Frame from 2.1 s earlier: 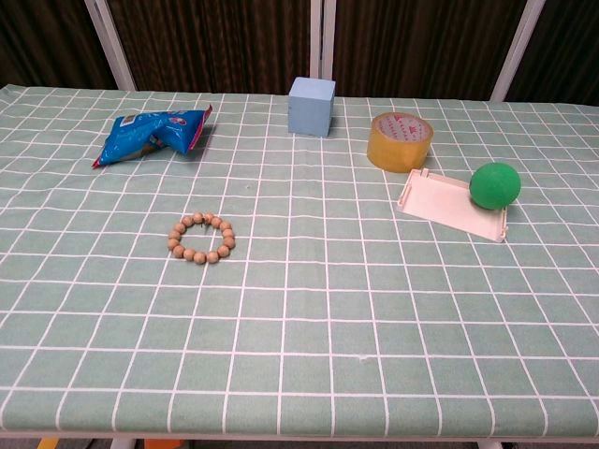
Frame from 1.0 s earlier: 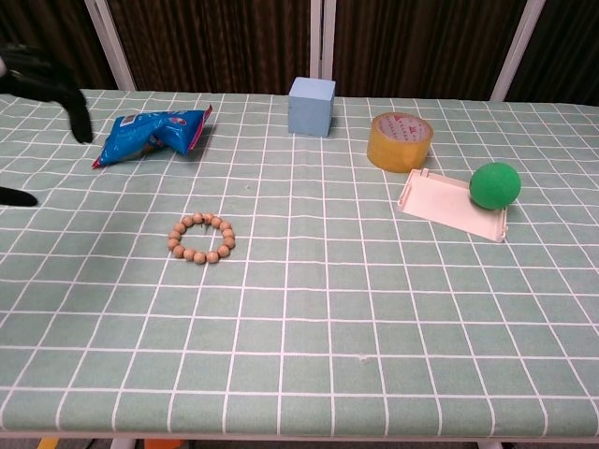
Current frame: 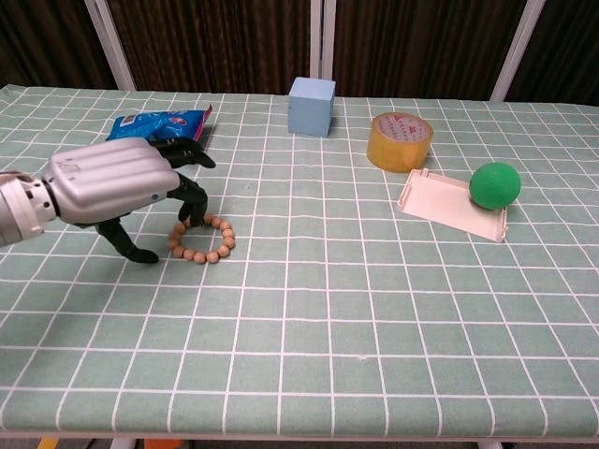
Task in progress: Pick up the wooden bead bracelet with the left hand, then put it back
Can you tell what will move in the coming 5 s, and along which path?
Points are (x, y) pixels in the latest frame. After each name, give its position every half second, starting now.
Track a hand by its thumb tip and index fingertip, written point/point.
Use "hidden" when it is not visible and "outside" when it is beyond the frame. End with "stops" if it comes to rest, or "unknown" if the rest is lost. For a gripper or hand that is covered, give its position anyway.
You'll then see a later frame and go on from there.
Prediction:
wooden bead bracelet: (201, 238) (204, 238) (203, 236) (194, 231) (180, 183) (171, 128) (173, 126) (181, 132) (183, 138) (175, 153) (164, 161)
left robot hand: (156, 259)/(183, 219) (176, 259)/(186, 233) (183, 258)/(185, 239) (185, 235)/(180, 220) (179, 164)/(175, 154) (158, 89)/(172, 99) (147, 59)/(180, 100) (156, 72)/(183, 108) (148, 86)/(179, 111) (133, 101)/(171, 126) (135, 107)/(167, 134)

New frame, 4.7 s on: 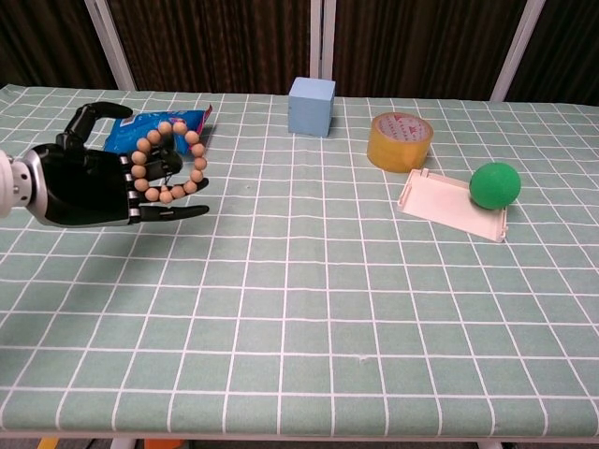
wooden bead bracelet: (169, 163) (161, 160) (153, 153) (159, 142) (169, 144) (171, 141) (171, 139) (171, 141) (176, 145) (184, 148) (194, 142)
left robot hand: (131, 112)/(168, 136) (138, 103)/(167, 134) (143, 90)/(165, 128) (149, 85)/(163, 118) (161, 103)/(165, 120) (153, 89)/(167, 117) (145, 89)/(167, 115) (153, 99)/(168, 118) (156, 106)/(169, 121) (153, 123)/(173, 124) (150, 110)/(200, 119)

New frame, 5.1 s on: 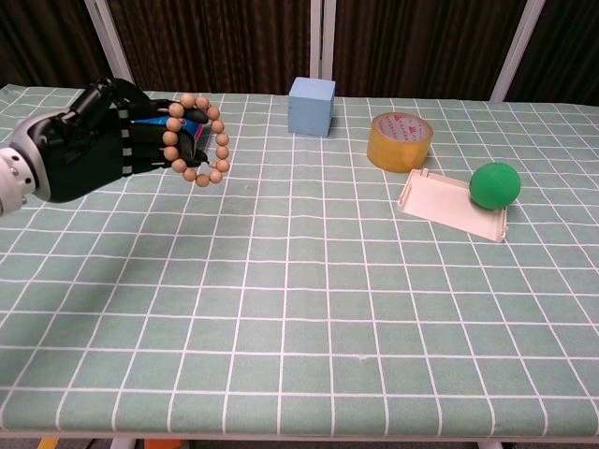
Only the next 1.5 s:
wooden bead bracelet: (197, 140) (189, 142) (197, 206) (200, 231)
left robot hand: (150, 105)/(206, 118) (141, 61)/(203, 124) (158, 116)/(174, 120) outside

